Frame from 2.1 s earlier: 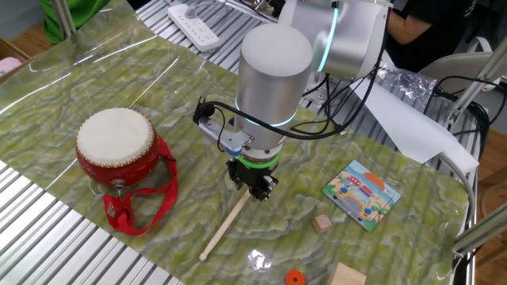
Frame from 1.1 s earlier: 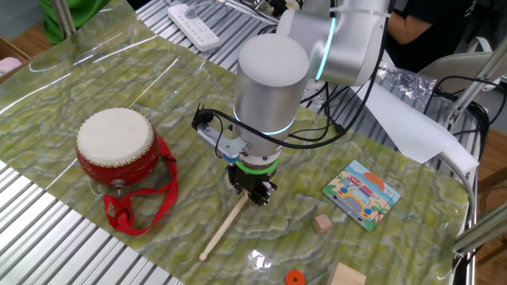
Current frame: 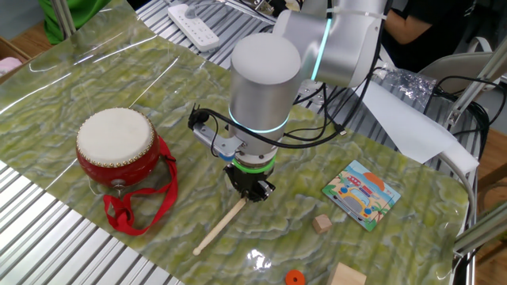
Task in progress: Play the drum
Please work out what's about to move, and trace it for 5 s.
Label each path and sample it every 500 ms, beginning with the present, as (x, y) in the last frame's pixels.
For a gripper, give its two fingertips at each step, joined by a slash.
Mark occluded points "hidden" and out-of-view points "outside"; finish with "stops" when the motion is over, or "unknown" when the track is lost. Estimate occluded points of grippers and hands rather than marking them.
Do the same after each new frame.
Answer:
wooden drumstick: (227, 218) (227, 213) (226, 209) (225, 205) (221, 199) (215, 191) (203, 181) (190, 171) (185, 158) (179, 147) (173, 139)
gripper: (249, 201)/(245, 197) (248, 200)/(245, 198) (248, 196)/(245, 193) (247, 188)/(243, 185) (243, 181)/(239, 178) (238, 177)/(234, 174) (230, 166)/(227, 163) (217, 157)/(214, 153) (210, 144)/(206, 141) (206, 131)/(202, 127) (199, 122)/(195, 119)

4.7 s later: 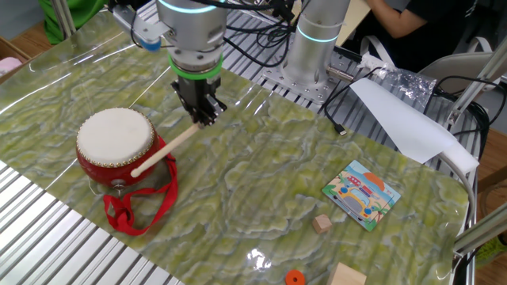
wooden drumstick: (176, 142) (170, 136) (165, 134) (159, 133) (157, 129) (156, 123) (155, 121) (154, 123) (153, 128) (156, 127) (160, 127)
gripper: (201, 125)/(197, 122) (196, 119)/(192, 116) (194, 118)/(191, 115) (190, 119)/(187, 116) (189, 120)/(187, 115) (187, 120)/(187, 116) (186, 121)/(186, 116) (185, 121)/(185, 117) (180, 127)/(180, 122) (188, 123)/(187, 119) (190, 120)/(190, 116)

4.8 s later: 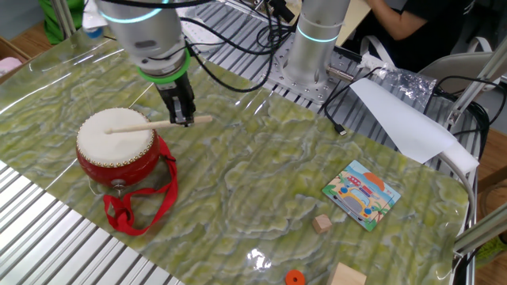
wooden drumstick: (158, 125) (161, 129) (164, 134) (175, 136) (184, 139) (196, 151) (203, 162) (209, 176) (213, 189) (215, 202) (217, 214)
gripper: (189, 123)/(189, 118) (192, 119)/(191, 114) (193, 118)/(190, 115) (197, 118)/(193, 115) (209, 120)/(205, 118) (219, 133)/(215, 130) (226, 144)/(222, 141) (230, 155)/(226, 152) (235, 167)/(232, 164) (238, 181)/(234, 178) (240, 193)/(236, 190)

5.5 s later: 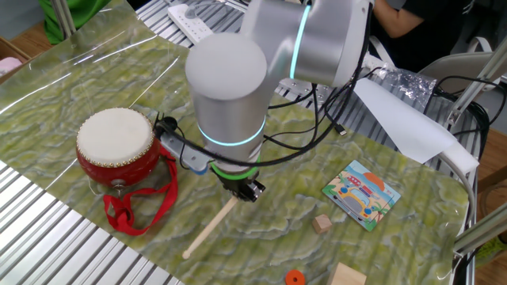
gripper: (242, 198)/(238, 195) (243, 202)/(240, 199) (245, 203)/(241, 200) (245, 206)/(242, 203) (245, 206)/(242, 203) (245, 208)/(242, 205) (246, 208)/(242, 205) (249, 210)/(240, 202) (254, 205)/(236, 190) (252, 188)/(233, 173) (242, 166)/(230, 157)

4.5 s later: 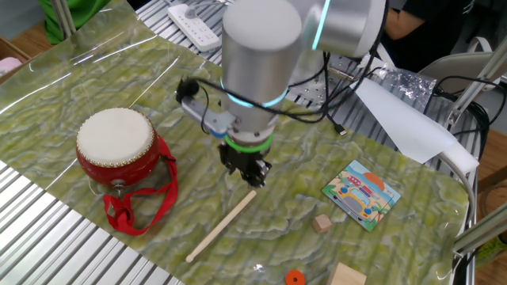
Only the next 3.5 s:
gripper: (251, 185)/(231, 170) (241, 162)/(229, 153) (225, 139)/(225, 139) (220, 118)/(220, 118) stops

